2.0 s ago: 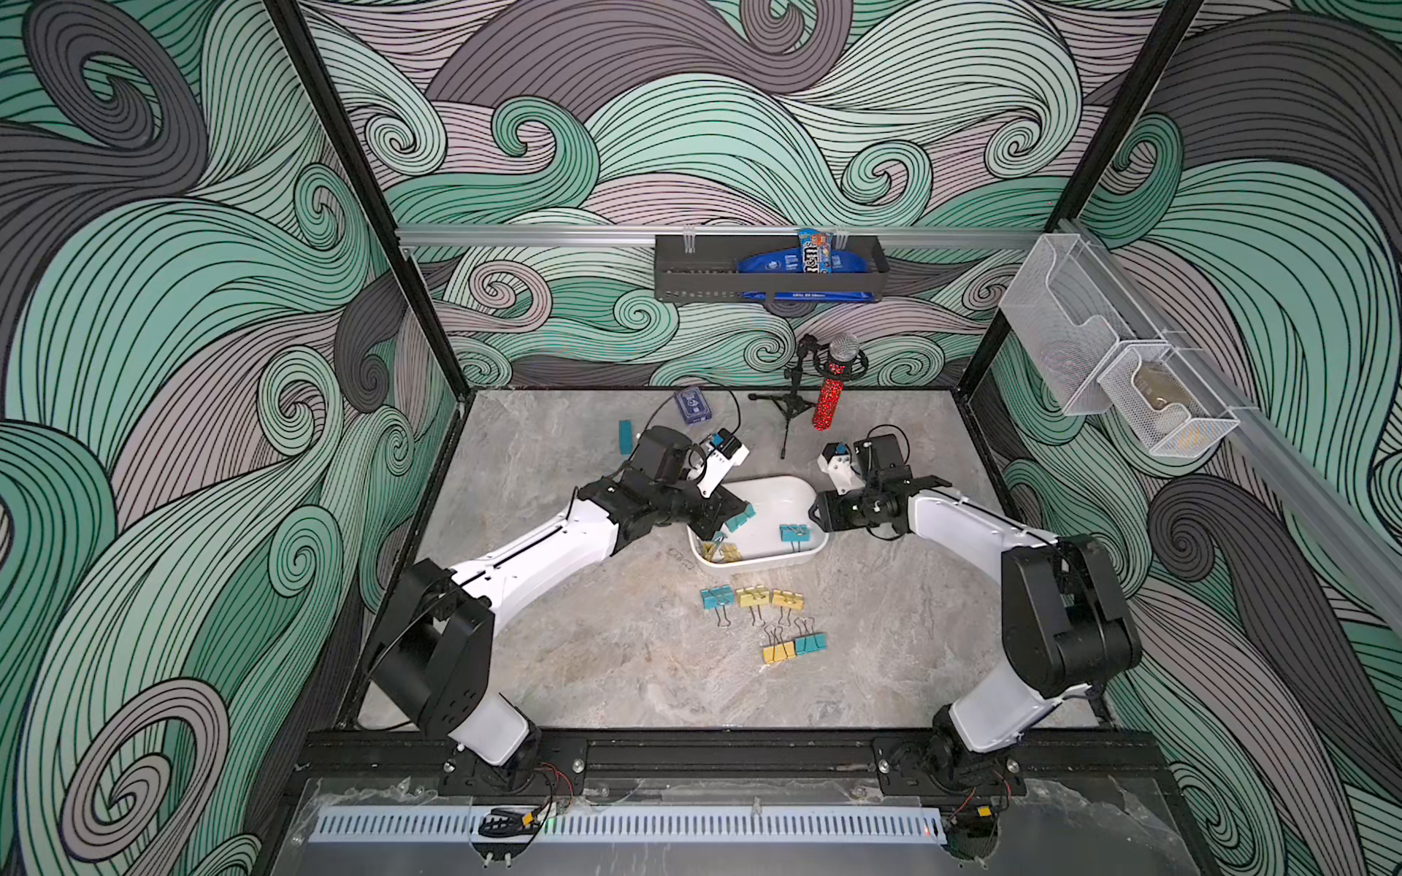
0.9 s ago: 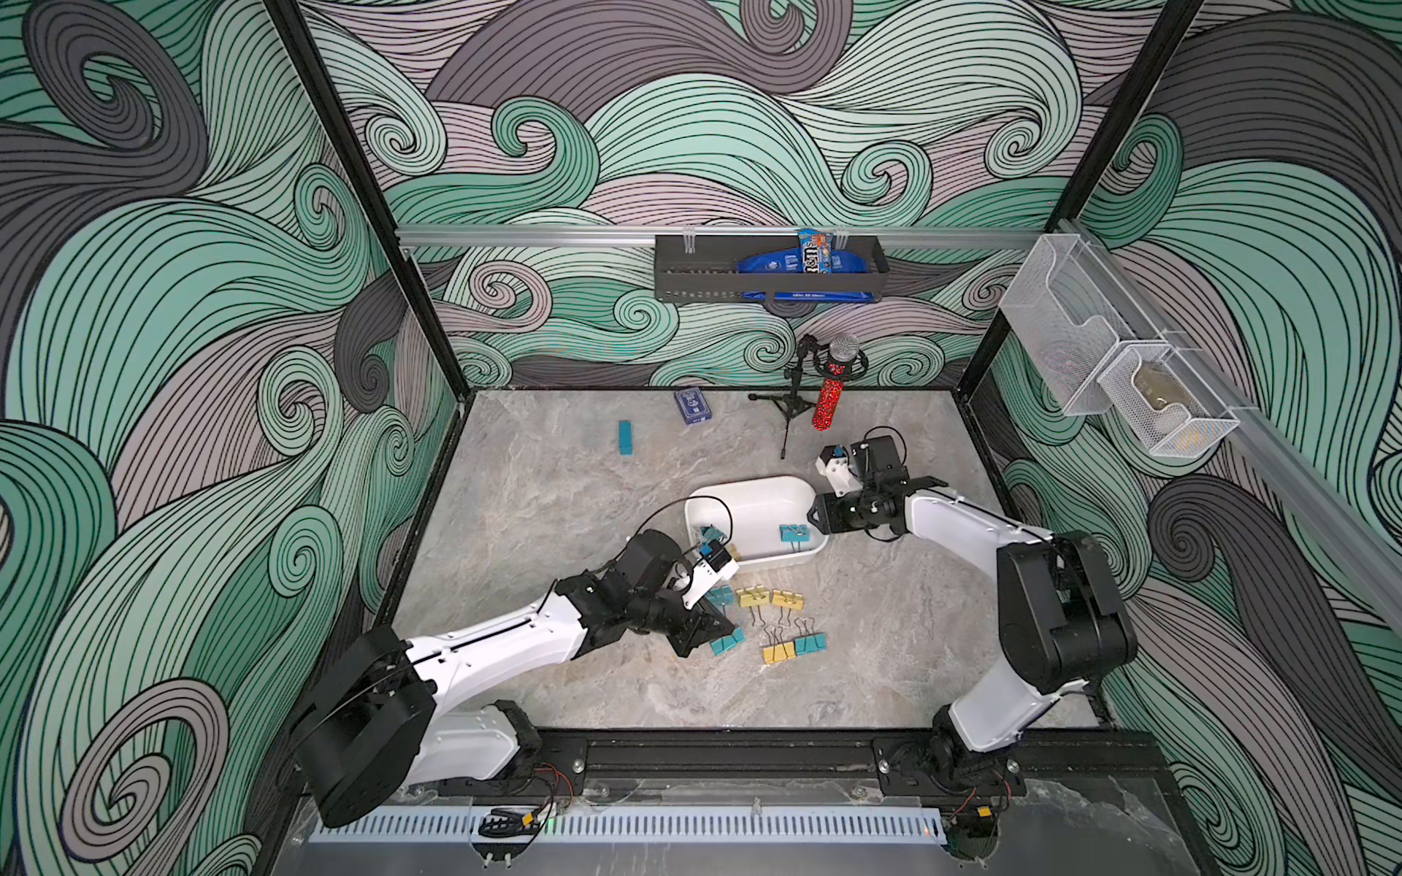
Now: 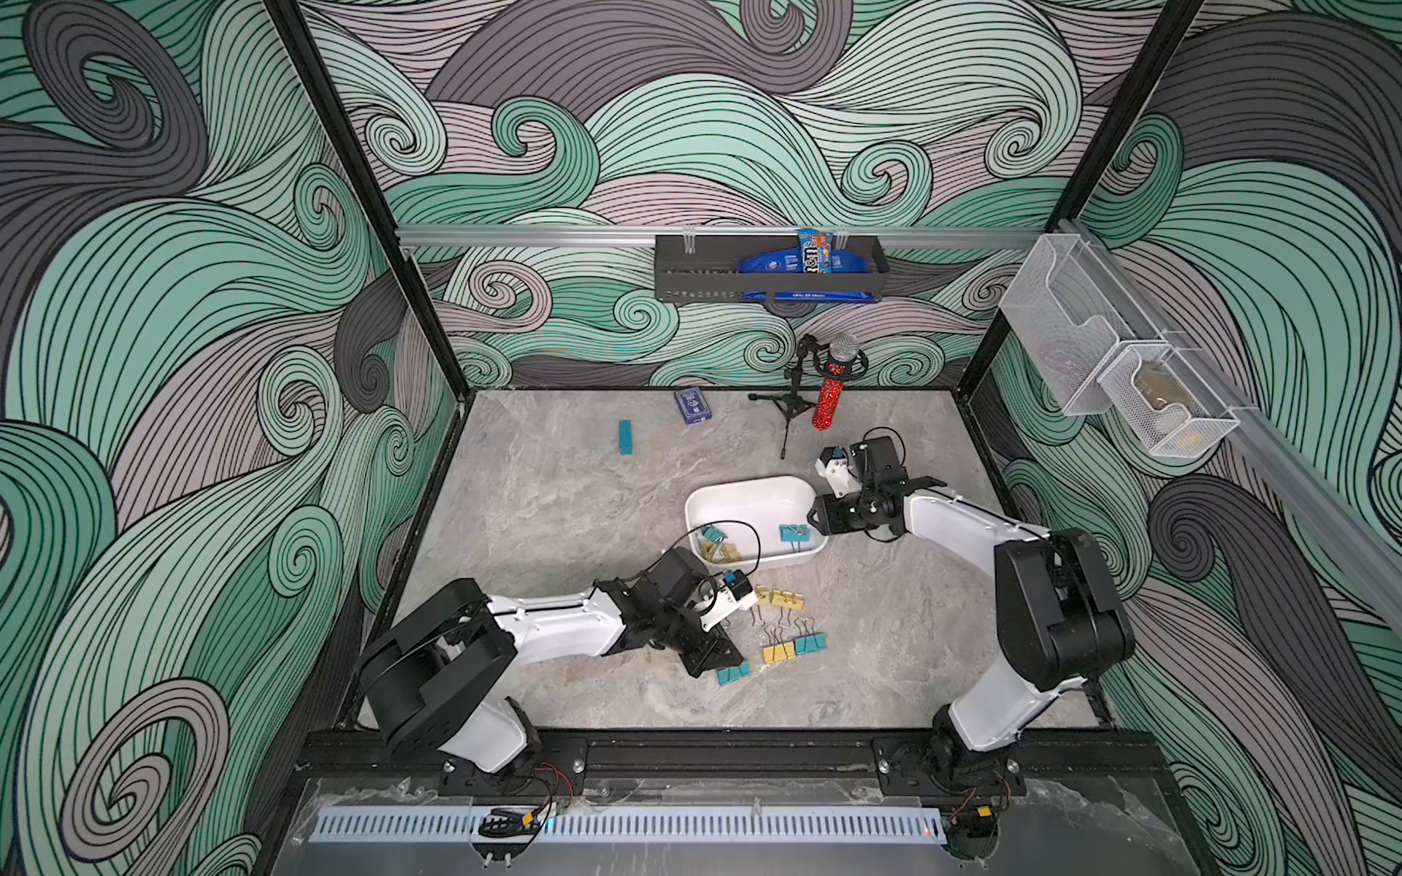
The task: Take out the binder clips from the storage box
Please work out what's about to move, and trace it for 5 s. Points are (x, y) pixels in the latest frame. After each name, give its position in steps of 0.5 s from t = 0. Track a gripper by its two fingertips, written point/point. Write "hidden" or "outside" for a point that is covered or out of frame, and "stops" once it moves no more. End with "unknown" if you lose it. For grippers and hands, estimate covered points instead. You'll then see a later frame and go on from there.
left gripper: (743, 657)/(732, 666) (749, 653)/(738, 661) (756, 650)/(745, 659) (759, 649)/(737, 661) (767, 622)/(737, 637) (787, 562)/(761, 584) (790, 547)/(764, 571) (794, 545)/(764, 571) (801, 538)/(771, 564) (804, 536)/(781, 557) (805, 539)/(789, 553)

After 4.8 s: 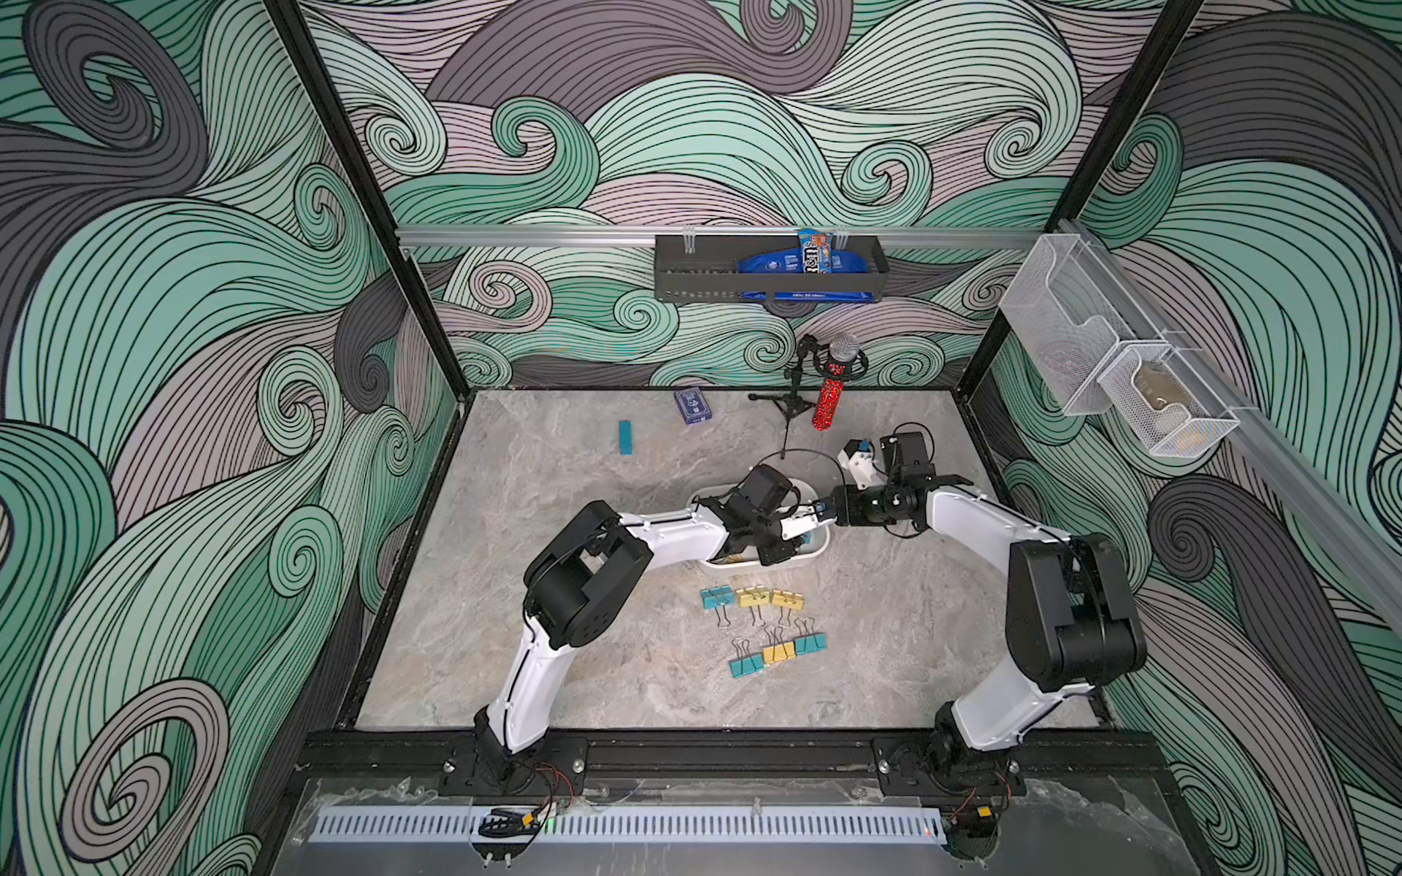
teal binder clip: (804, 537) (806, 538) hidden hidden hidden hidden hidden hidden hidden (686, 609) hidden
left gripper: (804, 539)/(786, 554) (806, 539)/(793, 551) (790, 536)/(779, 547) (763, 531)/(752, 544) (713, 568)/(702, 580) (685, 603)/(674, 614) (683, 626)/(670, 637) (682, 634)/(669, 647) (681, 633)/(667, 650) (684, 617)/(673, 648) (701, 550)/(709, 621)

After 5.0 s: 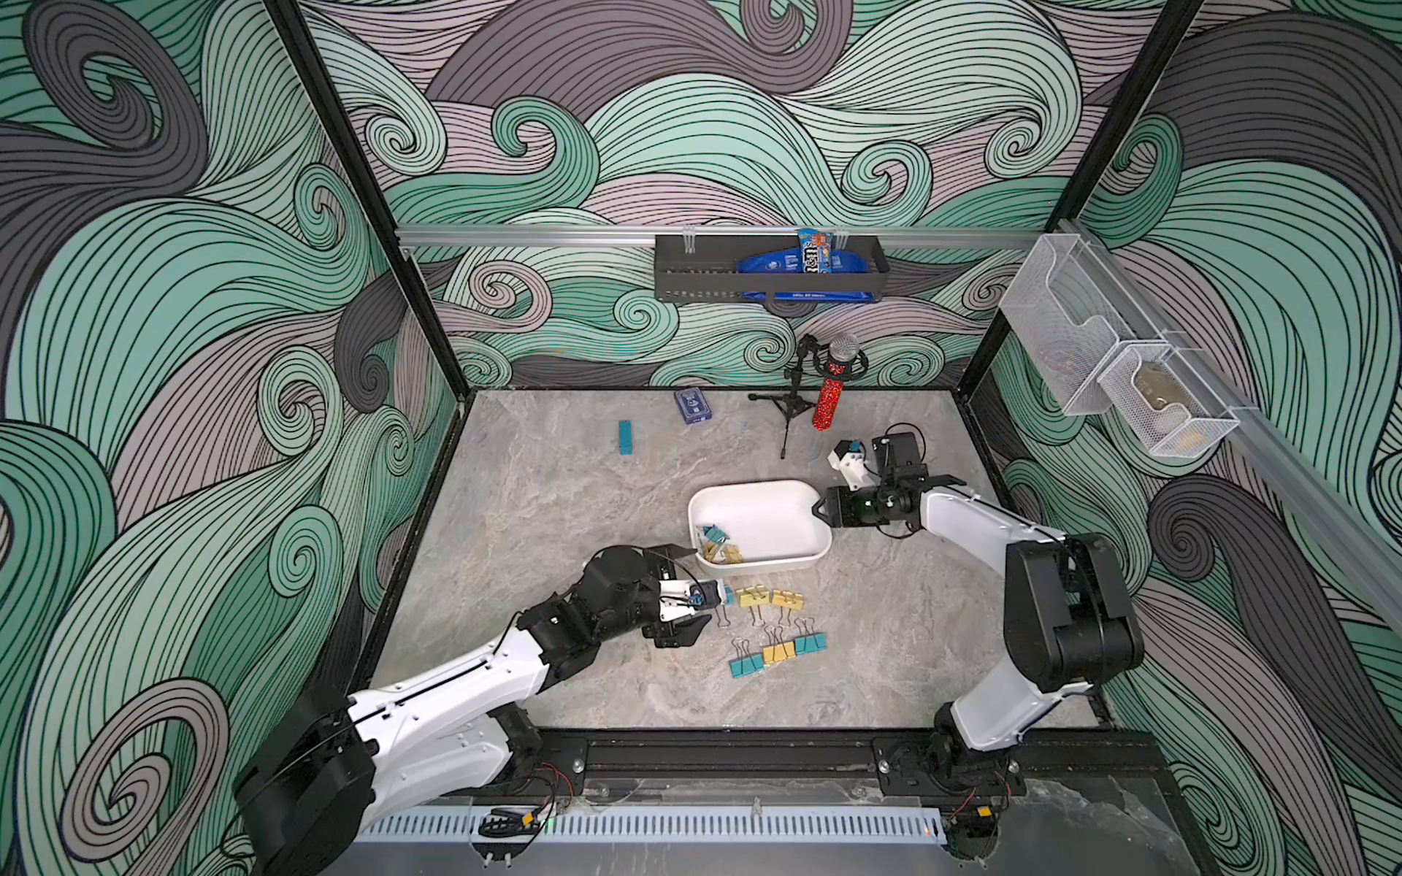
teal binder clip: (716, 537) hidden hidden hidden hidden hidden hidden (725, 517) (712, 507) (687, 512) (669, 546)
left gripper: (699, 554)/(705, 626) (732, 486)/(755, 550) (737, 508)/(746, 542) (732, 524)/(736, 545) (725, 530)/(731, 546) (723, 535)/(728, 545) (724, 534)/(729, 543) (724, 523)/(727, 532) (707, 504)/(706, 513) (677, 509)/(675, 517) (659, 544)/(657, 553)

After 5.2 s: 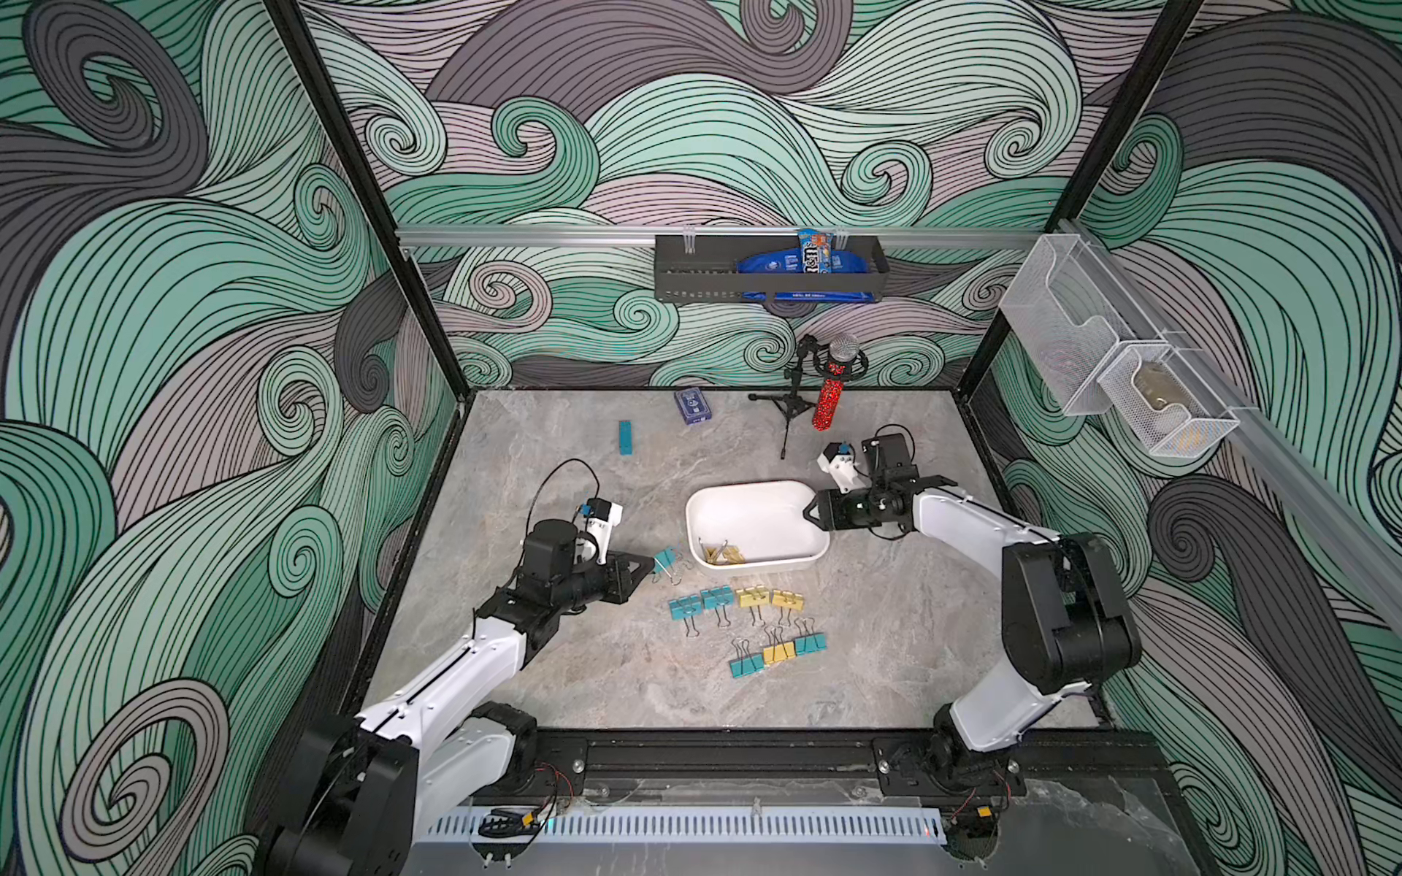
teal binder clip: (664, 563) (658, 573) (657, 588) (655, 599) stops
left gripper: (655, 561)/(653, 569) (649, 571)/(647, 580) (651, 584)/(648, 593) (645, 589)/(642, 598) (647, 542)/(642, 555) (686, 530)/(664, 558) (724, 535)/(700, 562) (729, 542)/(707, 568) (730, 547)/(709, 572) (739, 546)/(719, 567) (747, 534)/(728, 553)

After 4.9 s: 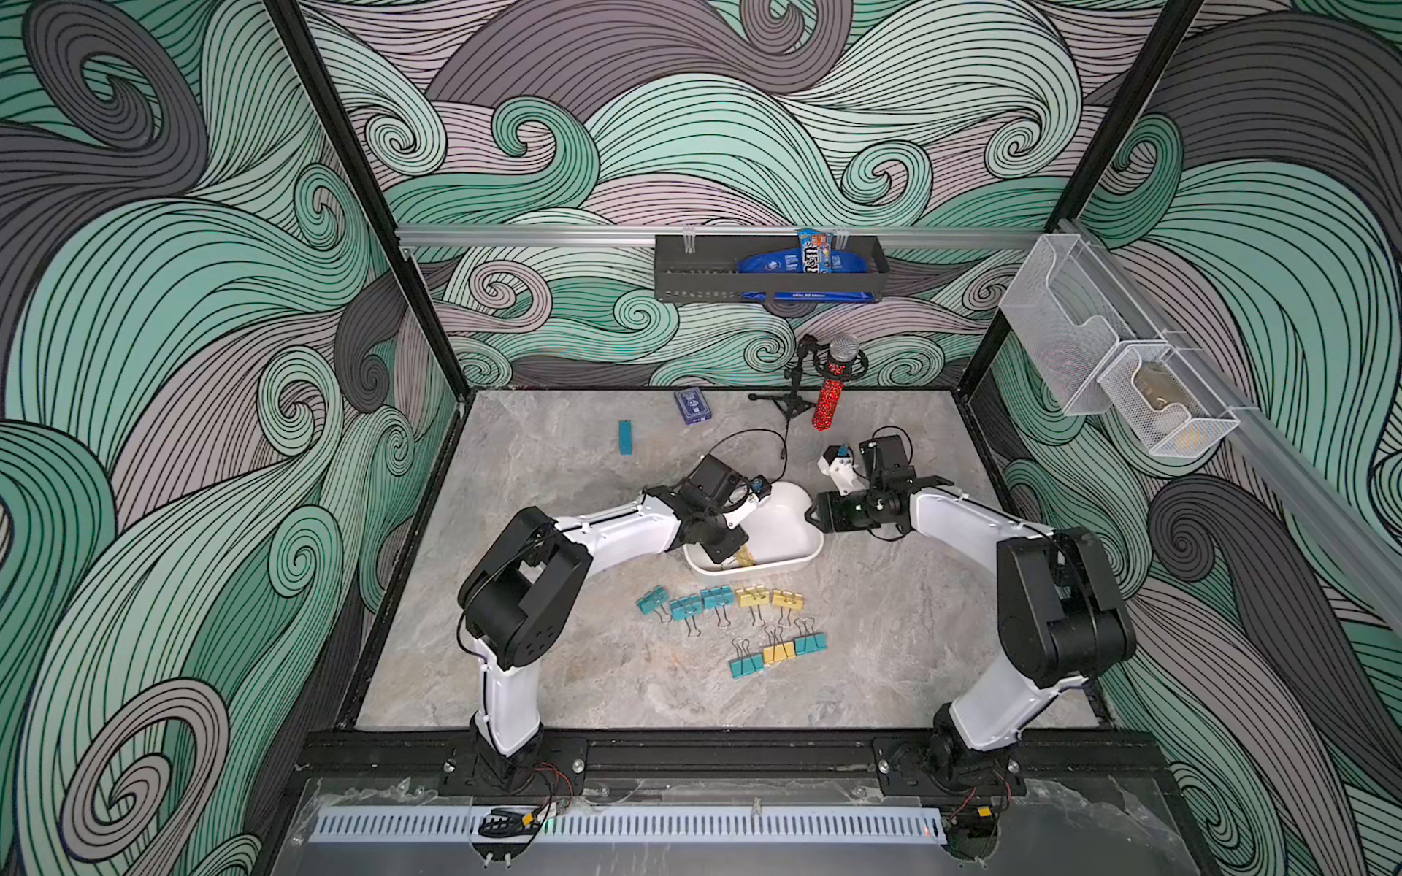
yellow binder clip: hidden hidden hidden (701, 624) (697, 654) (700, 668) (705, 673) (713, 677) stops
left gripper: (747, 537)/(727, 556) (747, 516)/(733, 534) (732, 555)/(719, 570) (717, 601)/(704, 614) (714, 629)/(701, 642) (717, 642)/(704, 655) (721, 648)/(708, 661) (723, 653)/(710, 666) (720, 657)/(702, 675) (720, 658)/(693, 684) (721, 614)/(690, 655)

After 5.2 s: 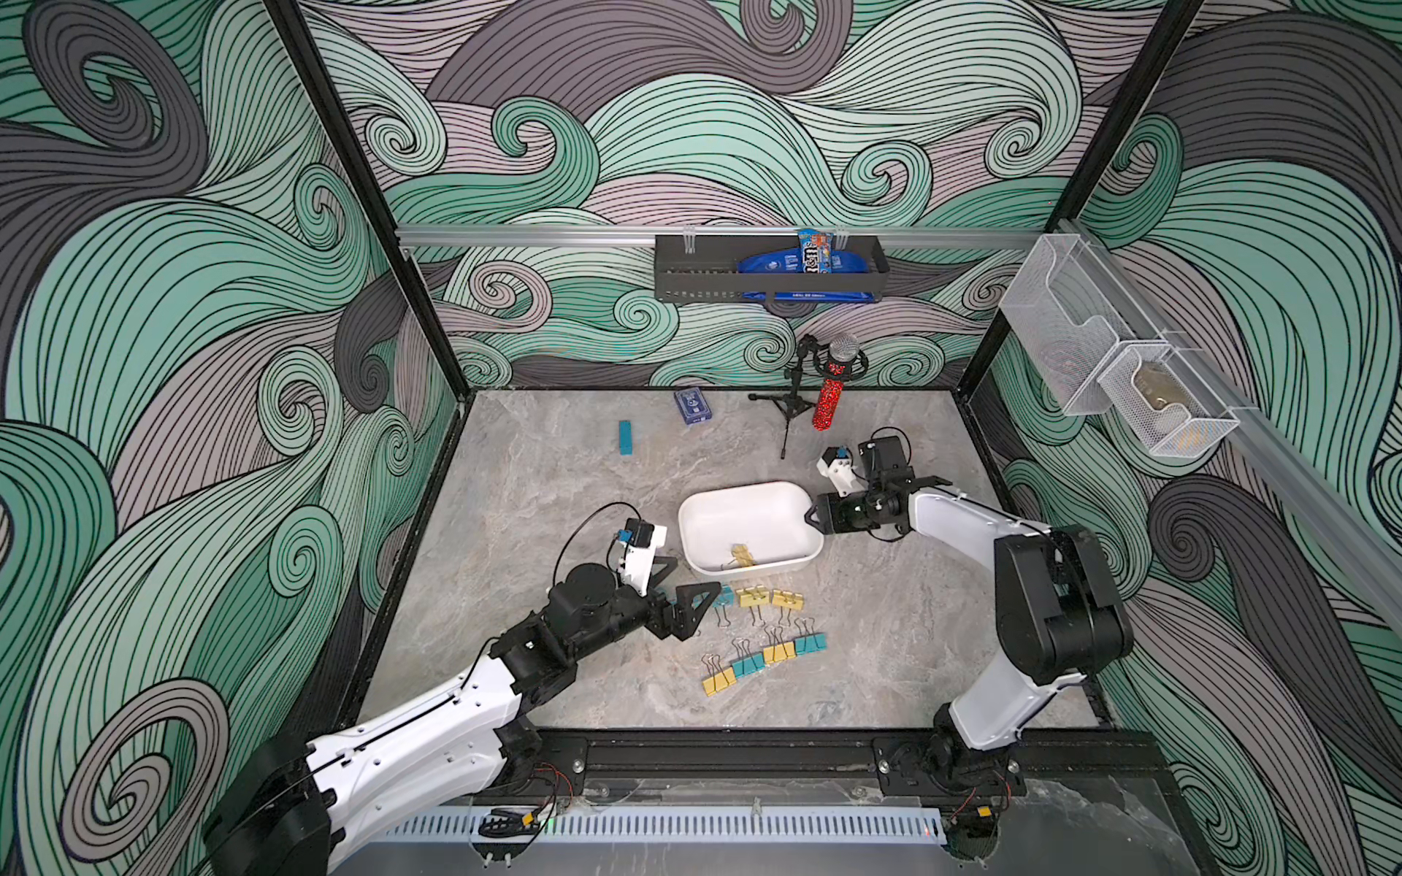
yellow binder clip: (738, 556) (738, 556) (738, 557) (736, 558) (740, 556) (747, 530) (720, 538) (703, 582) (688, 623) (677, 650) (673, 668)
left gripper: (721, 585)/(690, 633) (746, 535)/(726, 574) (742, 522)/(735, 554) (736, 529)/(732, 558) (734, 546)/(732, 560) (743, 528)/(740, 537) (715, 538)/(713, 547) (697, 581)/(695, 590) (681, 620)/(679, 629) (670, 646)/(668, 655) (668, 661)/(666, 670)

